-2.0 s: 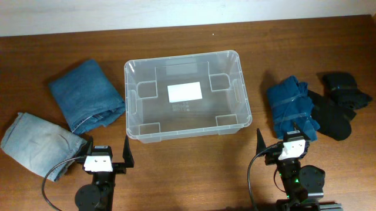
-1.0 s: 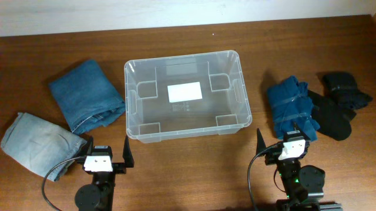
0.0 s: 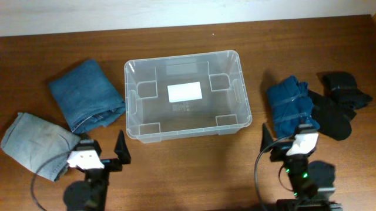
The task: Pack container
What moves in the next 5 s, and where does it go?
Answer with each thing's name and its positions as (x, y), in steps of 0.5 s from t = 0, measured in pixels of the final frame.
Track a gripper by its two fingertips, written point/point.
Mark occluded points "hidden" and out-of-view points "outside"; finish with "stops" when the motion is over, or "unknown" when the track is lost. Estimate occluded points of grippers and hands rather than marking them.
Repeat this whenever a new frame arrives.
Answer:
taped blue garment bundle: (292, 108) (292, 108) (292, 110) (292, 106) (231, 73) (169, 97) (159, 105) stops
large black garment bundle: (323, 114) (323, 114) (323, 114) (323, 114) (323, 114) (323, 114) (323, 114) (323, 114) (321, 113) (307, 98) (249, 62)
left gripper: (84, 134)/(122, 130) (110, 110)/(124, 125) (120, 101)/(125, 123) (112, 104)/(117, 125) (77, 109)/(90, 129) (69, 110)/(83, 130) stops
right gripper: (264, 123)/(302, 117) (295, 103)/(309, 87) (297, 102)/(301, 81) (294, 99)/(296, 84) (231, 72)/(231, 60) (170, 95)/(165, 82) (199, 73)/(198, 56) (308, 80)/(315, 61) (342, 120)/(348, 105) (319, 110)/(323, 100) (258, 73)/(256, 62)

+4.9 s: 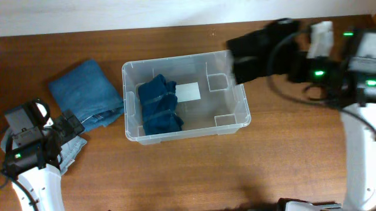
large black garment bundle: (261, 52) (201, 103) (208, 102) (212, 102) stops
small black garment bundle: hidden (345, 91) (345, 91) (345, 91) (345, 90) (341, 87) (323, 63) (249, 58) (198, 76) (193, 84) (194, 87)
right gripper: (271, 66)/(271, 54) (205, 102)/(198, 93) (248, 76)/(247, 57) (313, 74)/(316, 52) (344, 92)/(346, 74) (342, 94)/(342, 81) (326, 72)/(326, 61) (254, 68)/(252, 57) (203, 84)/(197, 74) (198, 82)/(190, 68) (192, 93)/(183, 80)

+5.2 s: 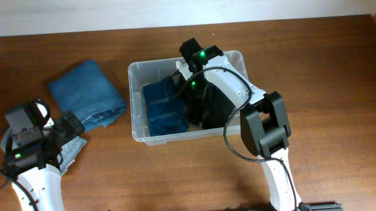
folded light blue jeans: (42, 145) (42, 145) (42, 145) (43, 145) (43, 144) (44, 144) (55, 137) (133, 59) (222, 91) (221, 94) (221, 96)
left gripper: (69, 110)/(83, 130) (69, 110)/(83, 130) (69, 110)/(83, 130) (66, 116)/(77, 134) (57, 131)/(61, 145) (48, 146)/(45, 156) (48, 137)/(43, 144) (129, 67)/(125, 79) (222, 92)/(220, 98) (132, 76)/(139, 88) (66, 70)/(76, 84)
right gripper: (187, 104)/(179, 94) (204, 87)/(196, 71) (215, 91)/(208, 76) (228, 73)/(223, 55) (244, 72)/(242, 51) (261, 70)/(261, 47) (267, 69)/(269, 45) (306, 68)/(314, 43) stops

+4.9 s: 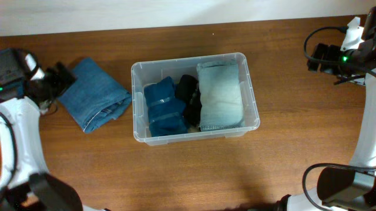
folded dark blue jeans: (93, 95) (94, 95) (87, 70) (175, 93) (173, 98) stops
left gripper: (60, 63)/(75, 80) (86, 96)/(82, 102) (79, 70)/(77, 80) (176, 89)/(175, 95) (157, 59)/(157, 78) (161, 65)/(160, 85) (144, 60)/(144, 81) (107, 78)/(115, 99) (80, 142)/(110, 144) (84, 153)/(112, 158) (85, 157)/(113, 163)
right gripper: (309, 69)/(317, 45) (308, 70)/(316, 45) (308, 70)/(316, 45) (308, 70)/(316, 45) (307, 70)/(316, 46) (301, 69)/(308, 45) (272, 68)/(275, 44) (264, 92)/(270, 68) (265, 136)/(297, 124) (260, 132)/(296, 123) (255, 129)/(291, 121)

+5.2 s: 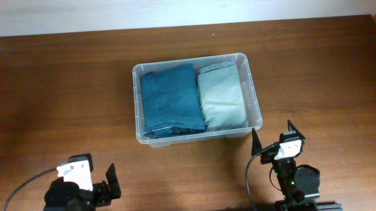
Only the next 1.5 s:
left gripper: (85, 157)/(113, 163) (85, 156)/(113, 161) (88, 145)/(120, 146) (91, 137)/(126, 134)

